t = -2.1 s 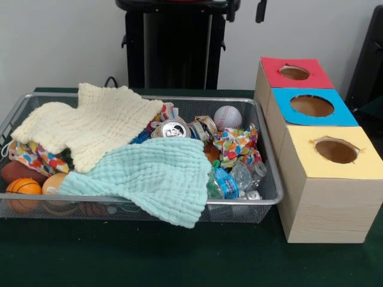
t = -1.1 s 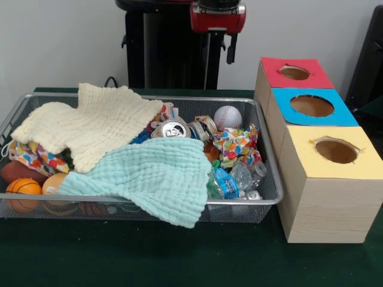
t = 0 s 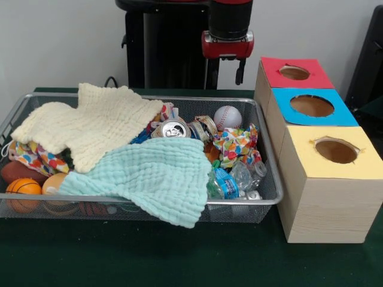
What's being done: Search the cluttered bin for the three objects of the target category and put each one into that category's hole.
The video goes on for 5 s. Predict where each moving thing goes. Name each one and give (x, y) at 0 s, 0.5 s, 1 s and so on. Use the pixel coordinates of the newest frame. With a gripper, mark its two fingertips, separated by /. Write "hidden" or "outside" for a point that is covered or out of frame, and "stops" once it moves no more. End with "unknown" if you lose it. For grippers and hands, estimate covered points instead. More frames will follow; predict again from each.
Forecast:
crumpled polka-dot paper: (237, 145) (237, 145) (237, 145) (237, 145) (237, 145) (237, 145) (237, 145) (238, 146) (240, 147) (242, 148) (244, 150)
gripper: (233, 84)/(215, 84) (246, 87)/(227, 88) (240, 95)/(221, 96) (238, 104)/(219, 105) (238, 104)/(219, 105) (238, 110)/(218, 111) (237, 126)/(216, 126) (234, 139)/(214, 140) (240, 148)/(219, 149) (244, 152)/(223, 153) (250, 154)/(229, 155)

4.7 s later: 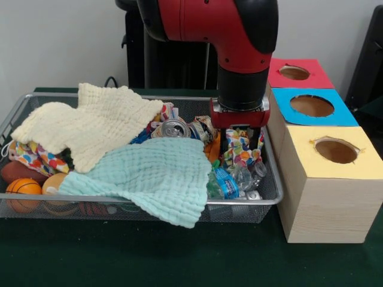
gripper: (246, 154)/(226, 155) (252, 154)/(231, 155) (254, 151)/(233, 152) (256, 142)/(234, 143) (257, 141)/(235, 142) (253, 141)/(231, 142) (246, 140)/(224, 141) (244, 146)/(223, 146) (242, 147)/(222, 148) (246, 148)/(226, 149) (249, 149)/(229, 150)

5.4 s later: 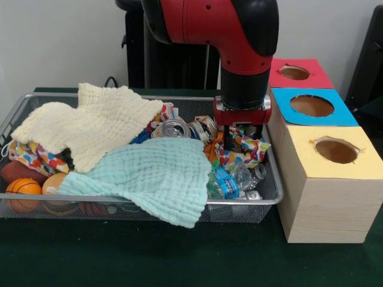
crumpled polka-dot paper: (242, 150) (242, 150) (242, 150) (242, 150) (242, 150) (242, 150) (246, 141) (255, 118) (262, 99) (274, 85) (302, 66)
gripper: (249, 149)/(229, 150) (249, 150)/(229, 151) (249, 150)/(229, 151) (249, 150)/(229, 151) (239, 150)/(238, 150) (239, 150)/(239, 150) (242, 141)/(242, 141) (256, 107)/(256, 107) (260, 86)/(260, 86) (266, 72)/(266, 72) (298, 53)/(298, 53)

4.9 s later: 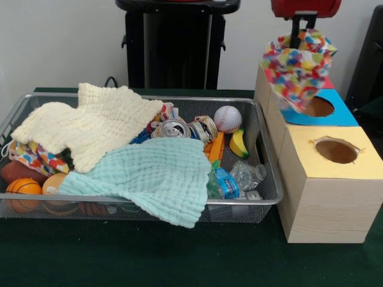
crumpled polka-dot paper: (298, 68) (314, 64) (303, 80) (308, 95) (329, 100) (344, 106) (336, 120) (330, 136) (335, 142) (337, 146) (338, 149)
gripper: (293, 55)/(293, 55) (306, 51)/(306, 51) (298, 68)/(298, 68) (301, 91)/(301, 91) (326, 101)/(326, 101) (339, 97)/(339, 97) (331, 112)/(331, 112) (320, 139)/(320, 139) (326, 148)/(326, 148) (329, 151)/(329, 151) (328, 157)/(328, 157)

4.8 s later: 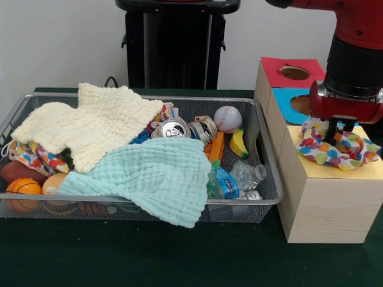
crumpled polka-dot paper: (338, 147) (339, 153) (338, 156) stops
gripper: (328, 153)/(328, 153) (326, 167)/(326, 167) (324, 179)/(324, 179) (324, 179)/(324, 179) (325, 179)/(325, 179) (325, 179)/(325, 179) (324, 179)/(324, 179) (325, 179)/(325, 179) (325, 179)/(325, 179) (327, 179)/(323, 179) (335, 180)/(315, 178)

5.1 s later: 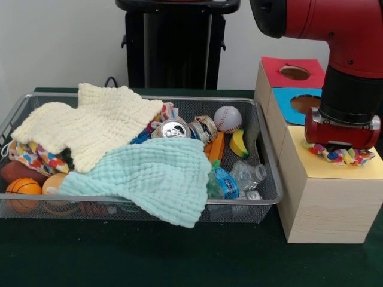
crumpled polka-dot paper: (339, 157) (340, 154) (342, 147) (343, 133) (336, 143) (334, 154) (333, 155) (333, 155) (332, 155) (332, 153) (333, 150)
wooden sorting box with three holes: (319, 152) (319, 150) (321, 148) (321, 142) (317, 147) (316, 151) stops
gripper: (335, 180)/(315, 178) (335, 179)/(315, 177) (337, 172)/(318, 169) (339, 158)/(319, 156) (334, 163)/(314, 161) (331, 178)/(311, 175) (331, 178)/(311, 175) (331, 178)/(311, 175) (319, 176)/(319, 176) (317, 175)/(317, 175) (321, 168)/(321, 168)

